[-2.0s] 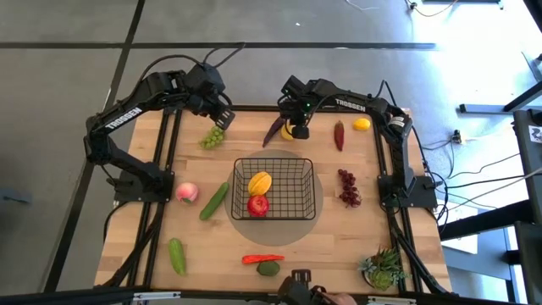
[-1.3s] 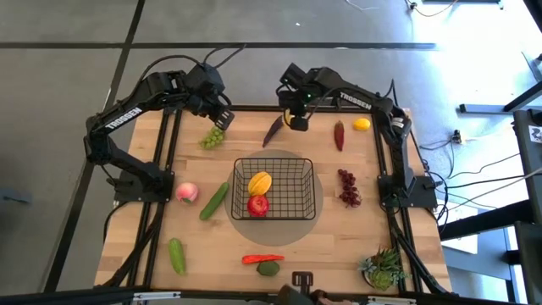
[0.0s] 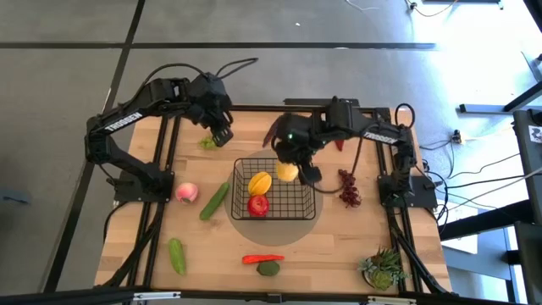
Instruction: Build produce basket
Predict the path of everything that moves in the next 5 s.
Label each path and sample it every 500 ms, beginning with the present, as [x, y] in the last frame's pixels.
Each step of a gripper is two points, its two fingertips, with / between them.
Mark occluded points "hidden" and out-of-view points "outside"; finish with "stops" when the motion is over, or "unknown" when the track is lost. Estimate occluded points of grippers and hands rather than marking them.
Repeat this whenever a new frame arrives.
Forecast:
round yellow pear: [287, 170] [283, 186] [279, 190] stops
robot's left gripper: [229, 122]/[231, 126] [228, 144]/[229, 148] [228, 152]/[229, 157] [228, 153]/[229, 158] [228, 153]/[229, 158] [228, 153]/[229, 158] [227, 153]/[228, 158] [212, 151]/[214, 156] [209, 157]/[212, 161] [209, 148]/[213, 151] [207, 154]/[211, 157]
robot's right gripper: [286, 162]/[286, 162] [284, 180]/[284, 180] [278, 184]/[278, 184] [276, 181]/[276, 181] [276, 179]/[276, 178] [276, 181]/[275, 175] [279, 178]/[277, 172] [280, 169]/[279, 162] [292, 153]/[291, 146] [317, 142]/[317, 135] [325, 141]/[325, 134]

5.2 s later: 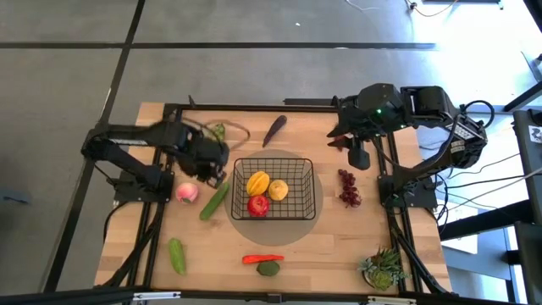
robot's left gripper: [203, 177]/[207, 179] [207, 207]/[210, 210] [204, 208]/[208, 212] [205, 209]/[207, 212] [204, 208]/[208, 213] [200, 206]/[204, 211] [185, 207]/[190, 212] [175, 203]/[181, 207] [175, 199]/[181, 203] [174, 196]/[179, 200] [176, 196]/[179, 198]

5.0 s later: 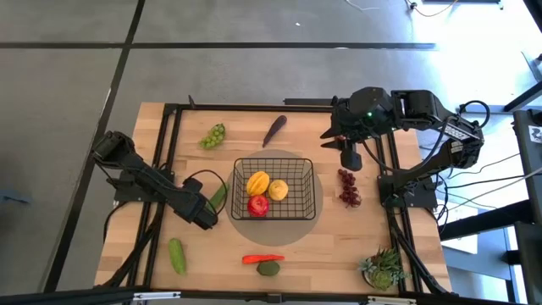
pink peach: hidden hidden hidden hidden [211, 195] [219, 187] hidden hidden [254, 169] [257, 175] hidden
robot's left gripper: [176, 196]/[179, 198] [178, 197]/[178, 197] [178, 198]/[178, 198] [176, 195]/[176, 195] [190, 198]/[190, 198] [210, 185]/[210, 185] [222, 165]/[222, 165] [242, 156]/[242, 156] [248, 162]/[248, 162] [250, 174]/[250, 174] [248, 174]/[248, 174]
robot's right gripper: [321, 146]/[321, 139] [321, 146]/[320, 139] [321, 146]/[320, 139] [321, 146]/[321, 138] [332, 141]/[331, 133] stops

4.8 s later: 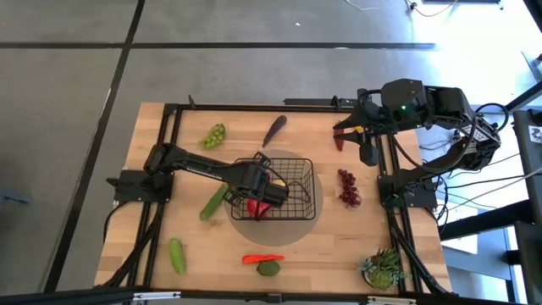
robot's left gripper: [249, 174]/[249, 174] [248, 172]/[248, 172] [246, 172]/[246, 172] [246, 172]/[246, 172] [246, 171]/[246, 173] [247, 171]/[245, 173] [247, 168]/[245, 172] [242, 164]/[242, 168] [232, 179]/[233, 183] [228, 189]/[230, 193] [219, 152]/[222, 156]
robot's right gripper: [333, 137]/[333, 130] [333, 137]/[333, 130] [333, 137]/[333, 130] [333, 137]/[333, 130] [333, 137]/[333, 130] [333, 137]/[333, 130] [333, 137]/[333, 130] [334, 138]/[334, 131] [338, 152]/[336, 145] [347, 158]/[347, 152] [346, 130]/[350, 126]

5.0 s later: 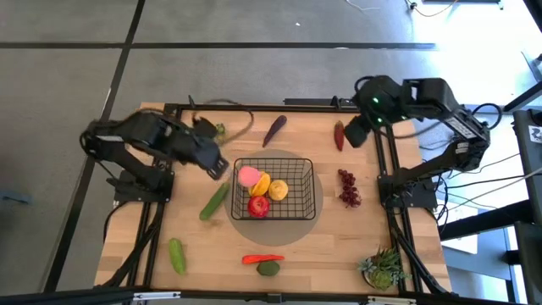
dark red chili pepper: [339, 136] [339, 136] [339, 136] [339, 136] [339, 136] [339, 136] [339, 135] [337, 135] [331, 133] [325, 130] [313, 117]
robot's left gripper: [218, 150]/[221, 153] [210, 125]/[213, 128] [205, 112]/[208, 115] [200, 103]/[203, 106] stops
robot's right gripper: [345, 129]/[349, 125] [334, 117]/[340, 115] [330, 122]/[335, 121] [335, 130]/[340, 128] [334, 139]/[338, 138] [334, 138]/[344, 136] [335, 140]/[345, 138] [332, 141]/[342, 140] [334, 142]/[336, 142] [325, 141]/[327, 140] [316, 122]/[319, 121]

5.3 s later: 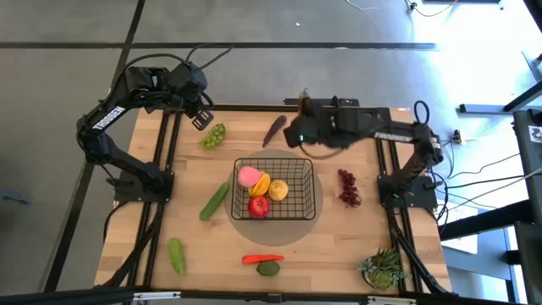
dark red chili pepper: [306, 110] [299, 136] [292, 158] [288, 165] [287, 167] [281, 167] [276, 168] [277, 172] [277, 177] stops
robot's left gripper: [198, 100]/[201, 104] [198, 100]/[201, 104] [198, 101]/[201, 104] [211, 121]/[211, 125] [211, 121]/[211, 125] [211, 121]/[211, 125] [211, 121]/[211, 125] [211, 121]/[211, 125] [211, 121]/[211, 125] [209, 116]/[210, 121] [204, 114]/[206, 117]
robot's right gripper: [304, 122]/[307, 121] [295, 152]/[298, 151] [290, 171]/[292, 170] [288, 174]/[290, 173] [286, 178]/[288, 177] [282, 180]/[286, 176] [279, 180]/[282, 176] [282, 184]/[285, 181] [282, 184]/[285, 180] [282, 180]/[284, 178] [287, 160]/[288, 158]

